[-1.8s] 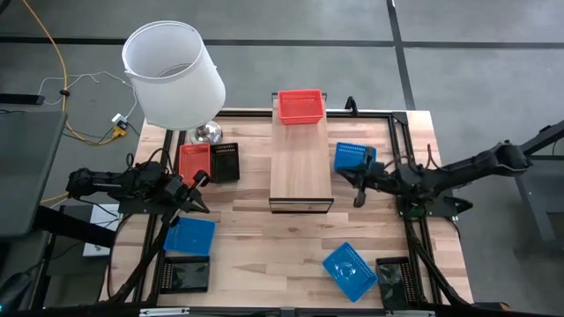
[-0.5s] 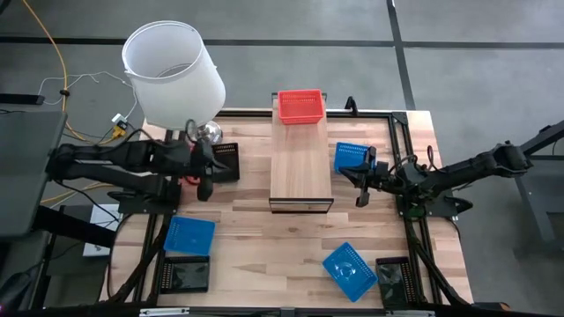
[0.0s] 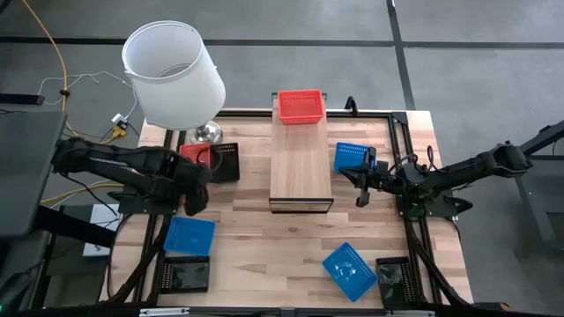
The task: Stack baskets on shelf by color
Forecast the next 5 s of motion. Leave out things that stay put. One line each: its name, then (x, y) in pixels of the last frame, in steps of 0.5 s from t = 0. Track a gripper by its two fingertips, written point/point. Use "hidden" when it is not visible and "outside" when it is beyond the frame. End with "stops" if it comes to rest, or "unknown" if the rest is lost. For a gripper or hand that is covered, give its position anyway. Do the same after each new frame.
red plastic basket: (195, 163) (195, 163) (195, 163) (195, 163) (194, 165) (189, 170) (197, 181) (214, 183) (244, 144) (274, 105) (285, 101)
robot's left gripper: (201, 191)/(203, 197) (199, 177)/(202, 185) (203, 175)/(206, 182) (200, 181)/(202, 189) (198, 180)/(200, 187) (197, 188)/(197, 188) (202, 188)/(202, 188) (210, 193)/(210, 193) (230, 178)/(230, 178) (257, 124)/(257, 124) (291, 106)/(291, 106)

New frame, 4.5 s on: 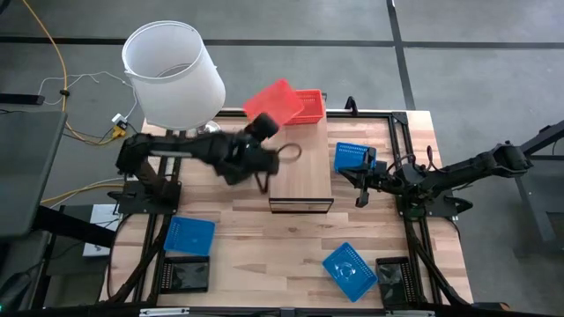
red plastic basket: (274, 105) (285, 101) (295, 98) (304, 96) (303, 100) (303, 103) (304, 107) stops
robot's left gripper: (257, 124)/(257, 124) (291, 106)/(291, 106) (287, 104)/(287, 104) (286, 108)/(286, 108) (286, 113)/(286, 113) (286, 112)/(285, 113) (288, 107)/(283, 111) (275, 125)/(275, 131) (271, 183)/(271, 183) (248, 176)/(248, 176) (249, 180)/(249, 180)

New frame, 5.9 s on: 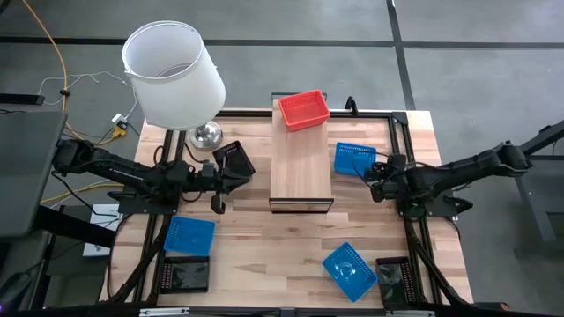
robot's left gripper: (249, 180)/(249, 180) (249, 179)/(249, 179) (264, 180)/(264, 180) (293, 169)/(293, 169) (296, 147)/(296, 147) (292, 132)/(292, 132) (286, 120)/(286, 120) (284, 117)/(284, 117) (286, 147)/(286, 147) (270, 173)/(270, 173) (260, 170)/(260, 170)
robot's right gripper: (372, 163)/(381, 164) (368, 161)/(376, 161) (365, 154)/(374, 153) (371, 145)/(371, 145) (366, 144)/(366, 144) (365, 145)/(365, 145) (364, 146)/(364, 146) (364, 146)/(364, 146) (361, 148)/(361, 148) (351, 152)/(351, 152) (371, 157)/(371, 157)

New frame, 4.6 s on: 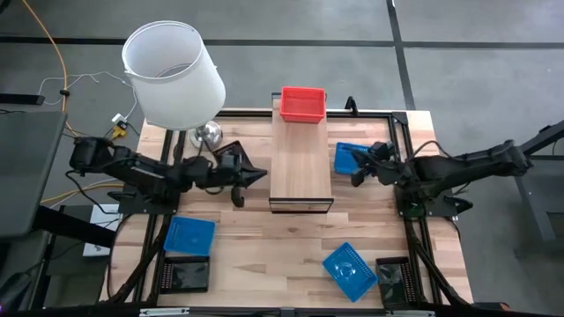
blue plastic basket: (355, 159) (355, 159) (355, 159) (357, 160) (359, 160) (362, 155) (364, 135) (327, 152) (305, 154) (301, 151) (302, 156)
robot's right gripper: (351, 152)/(351, 152) (374, 156)/(375, 156) (374, 157)/(384, 157) (371, 156)/(381, 156) (370, 162)/(380, 162) (376, 158)/(377, 158) (383, 130)/(383, 130) (338, 148)/(338, 148) (320, 148)/(320, 148) (317, 146)/(317, 146) (312, 146)/(318, 144)

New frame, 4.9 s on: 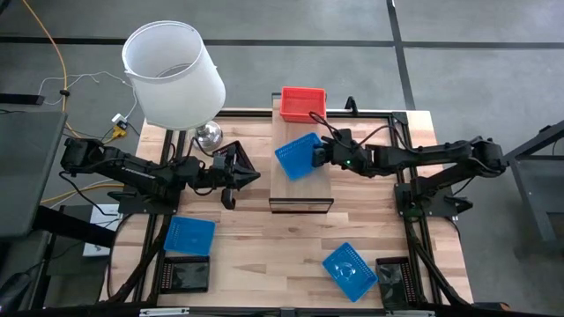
blue plastic basket: (302, 156) (302, 156) (302, 156) (302, 156) (303, 156) (305, 154) (306, 152) (306, 149) (307, 145) (307, 141) (307, 139)
robot's left gripper: (260, 175)/(260, 175) (260, 176)/(260, 176) (281, 192)/(281, 192) (296, 208)/(296, 208) (297, 194)/(297, 194) (298, 187)/(298, 187) (298, 185)/(298, 185) (299, 181)/(299, 181) (296, 166)/(296, 166) (288, 152)/(288, 152) (265, 167)/(265, 167)
robot's right gripper: (313, 146)/(318, 144) (320, 139)/(327, 135) (345, 143)/(346, 142) (348, 144)/(348, 143) (348, 143)/(348, 143) (348, 144)/(348, 144) (348, 145)/(348, 145) (345, 147)/(345, 147) (345, 147)/(345, 147) (351, 150)/(351, 150) (344, 160)/(344, 160)

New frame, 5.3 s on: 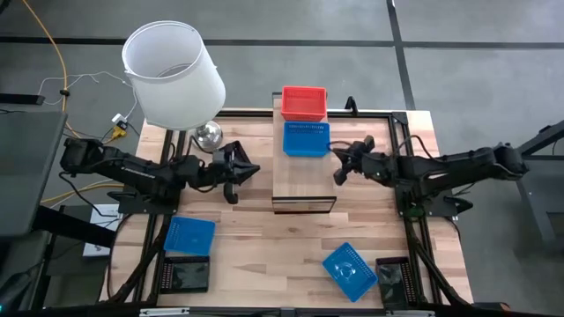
blue plastic basket: (350, 271) (350, 271) (350, 271) (350, 271) (350, 271) (350, 271) (338, 277) (326, 282) (314, 199) (304, 133) (304, 133)
robot's right gripper: (333, 149)/(333, 149) (323, 146)/(323, 146) (336, 145)/(336, 145) (350, 210)/(350, 210) (343, 248)/(343, 248) (334, 257)/(334, 252) (340, 256)/(337, 246) (330, 256)/(329, 256) (313, 161)/(313, 161) (321, 130)/(321, 130) (323, 133)/(323, 133)

